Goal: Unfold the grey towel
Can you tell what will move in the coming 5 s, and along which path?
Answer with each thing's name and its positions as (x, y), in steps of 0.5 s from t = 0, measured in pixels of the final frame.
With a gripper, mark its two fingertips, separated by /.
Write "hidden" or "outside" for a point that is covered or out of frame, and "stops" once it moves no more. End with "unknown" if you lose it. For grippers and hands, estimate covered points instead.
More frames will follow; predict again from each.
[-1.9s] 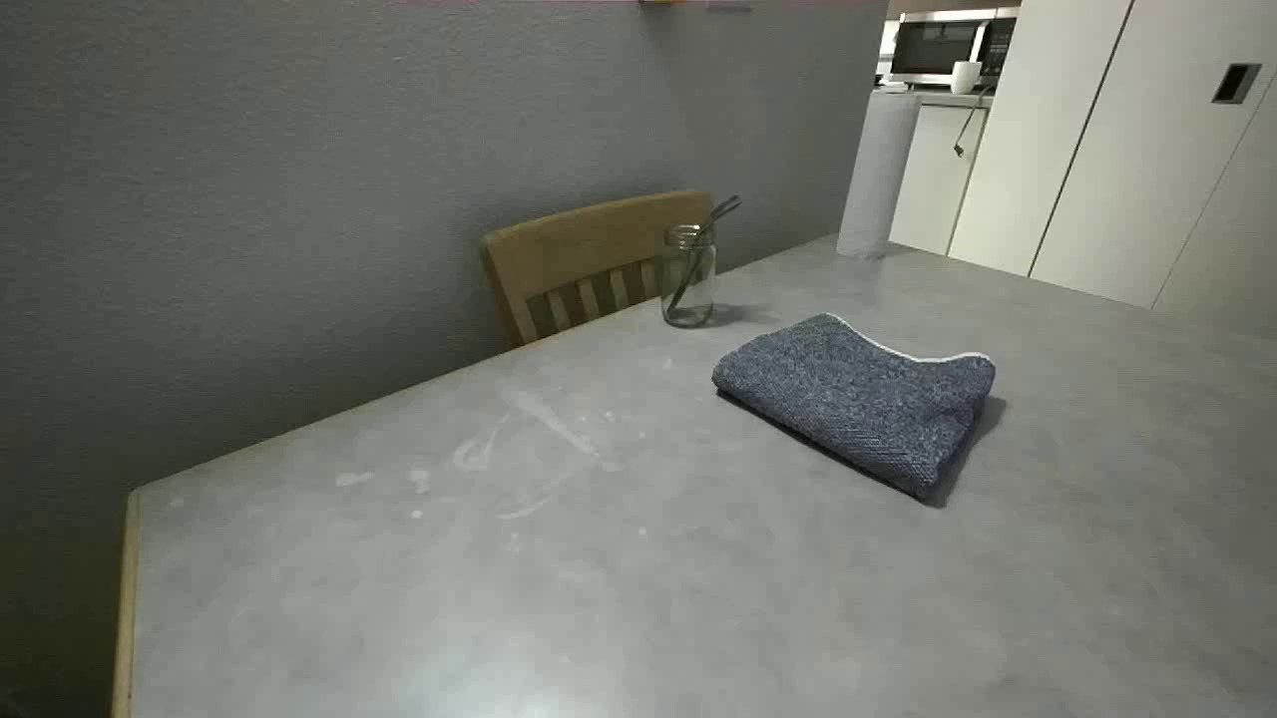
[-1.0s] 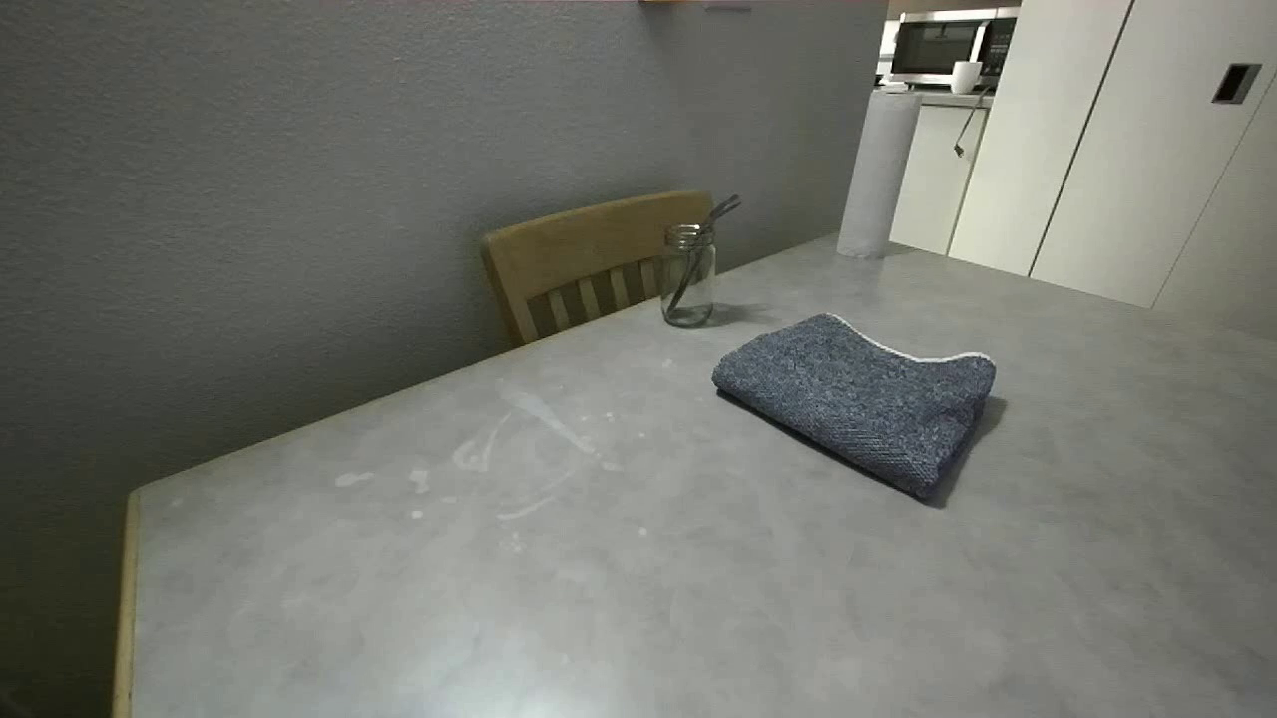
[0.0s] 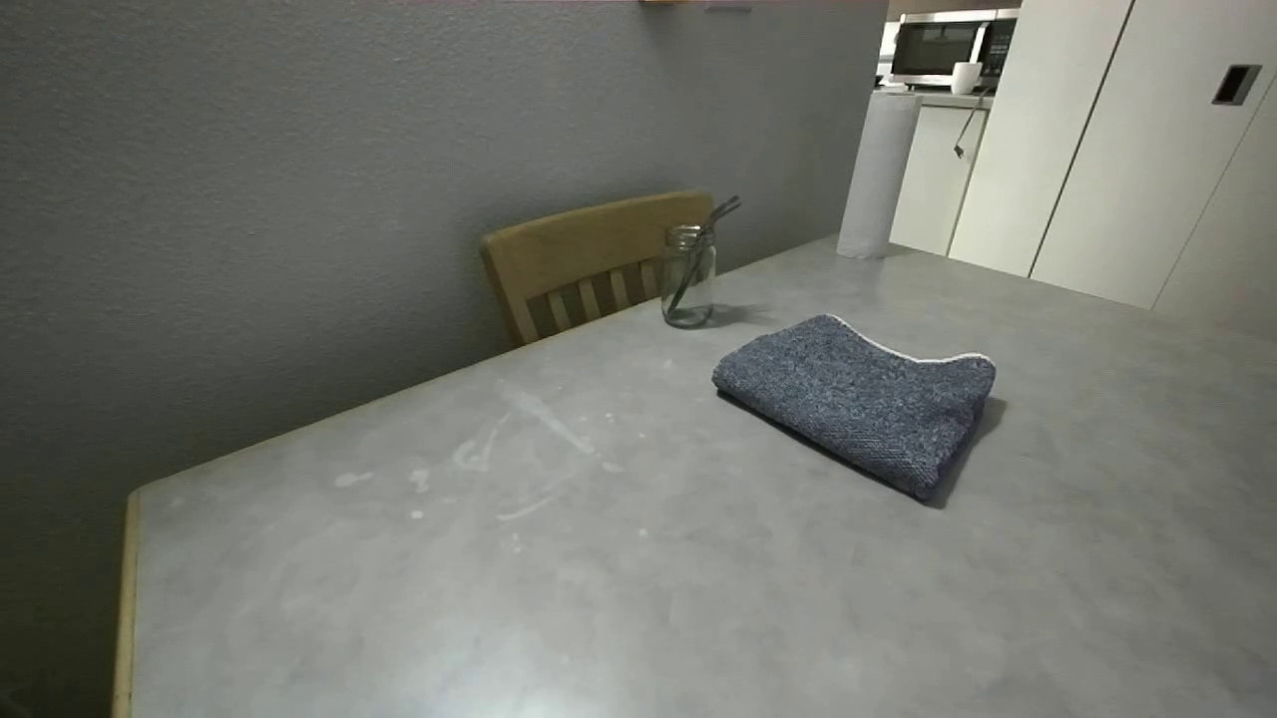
gripper: outside (1272, 22)/outside (1218, 164)/(1204, 99) (1201, 201)/(1183, 141) (1200, 204)/(1181, 144) (1174, 254)/(1146, 207) (1163, 269)/(1141, 220) (1149, 279)/(1148, 238) (1144, 314)/(1178, 281) (1132, 309)/(1171, 274) (1046, 315)/(1080, 280)

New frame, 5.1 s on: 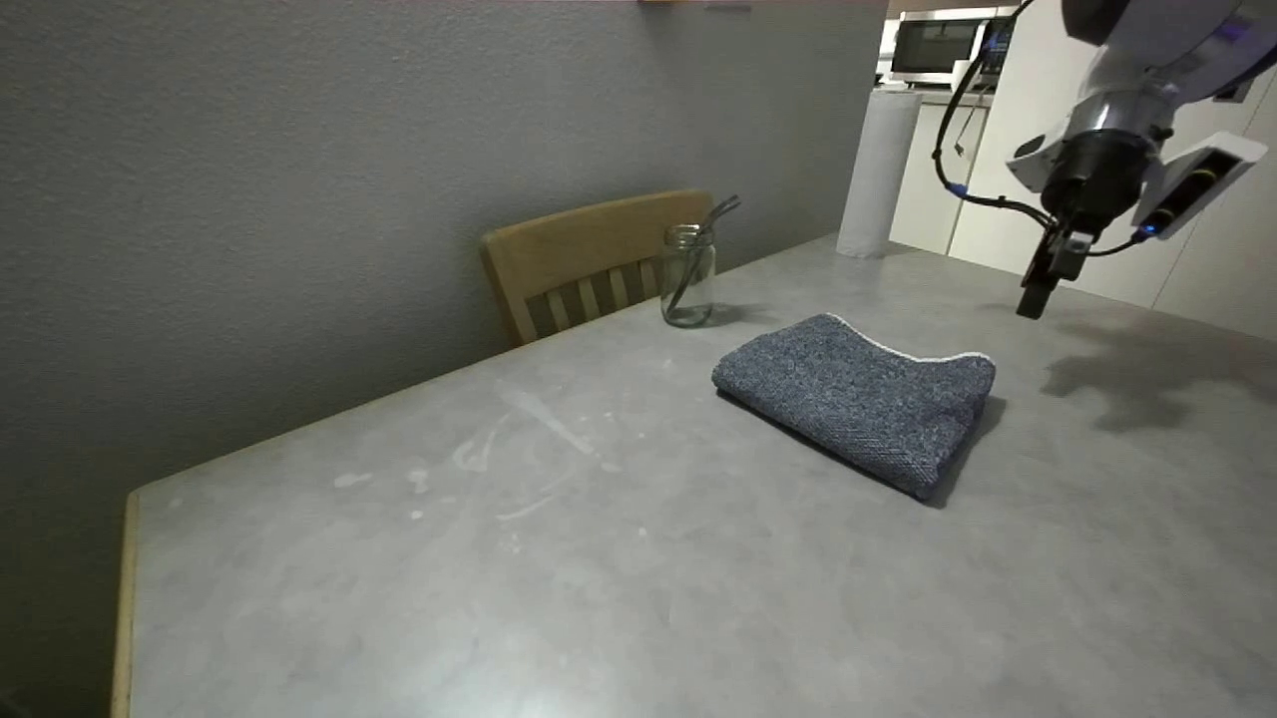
gripper: (1031, 318)/(1065, 284) (983, 352)/(1018, 325) (966, 345)/(994, 324) (942, 353)/(963, 333) (930, 376)/(944, 357) (910, 364)/(921, 344) (910, 370)/(918, 344) (911, 371)/(914, 359) (909, 363)/(909, 362) (891, 330)/(891, 329) (836, 278)/(836, 277)

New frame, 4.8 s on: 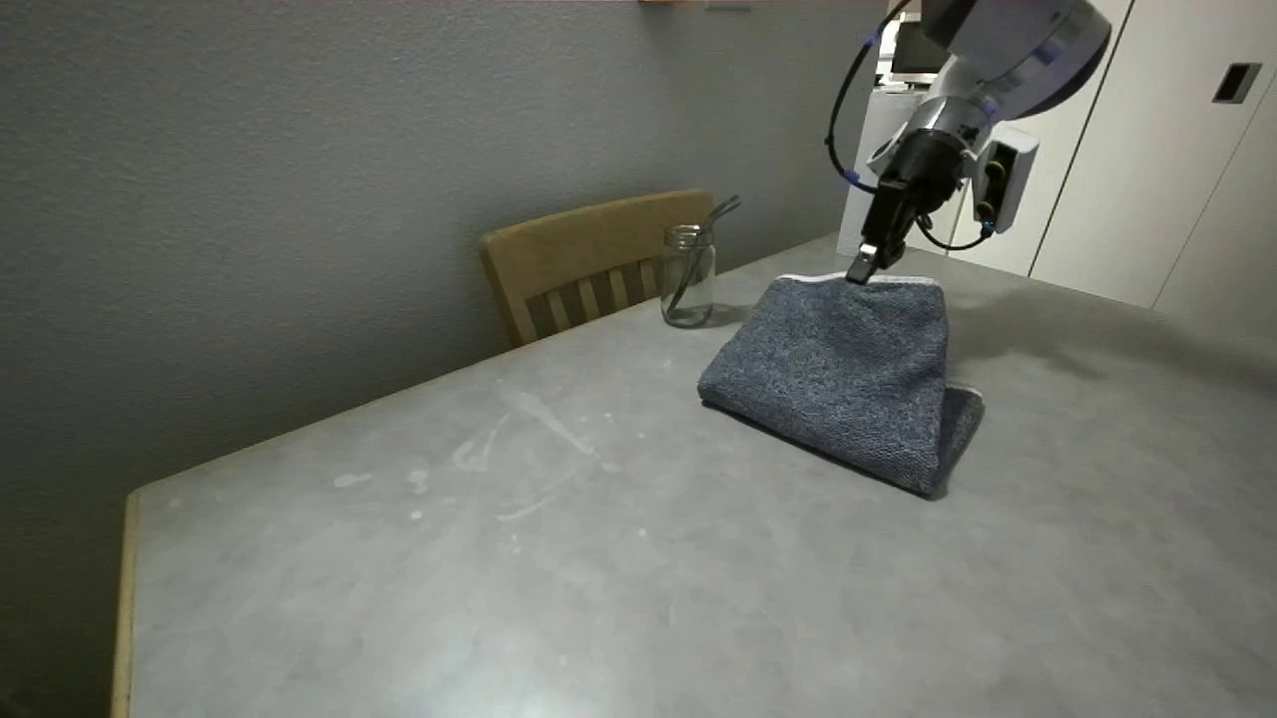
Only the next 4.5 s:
grey towel: (848, 381) (841, 377) (837, 394) (832, 409) (824, 417) (799, 429) (790, 444) (786, 460) (778, 475) (771, 490)
gripper: (857, 291)/(857, 290) (822, 278)/(821, 277) (779, 297)/(777, 297) (750, 337)/(747, 337) (679, 372)/(676, 373) (645, 434)/(642, 434) (682, 460)/(680, 461) (718, 470)/(693, 475) (698, 401)/(642, 400) (694, 340)/(632, 336)

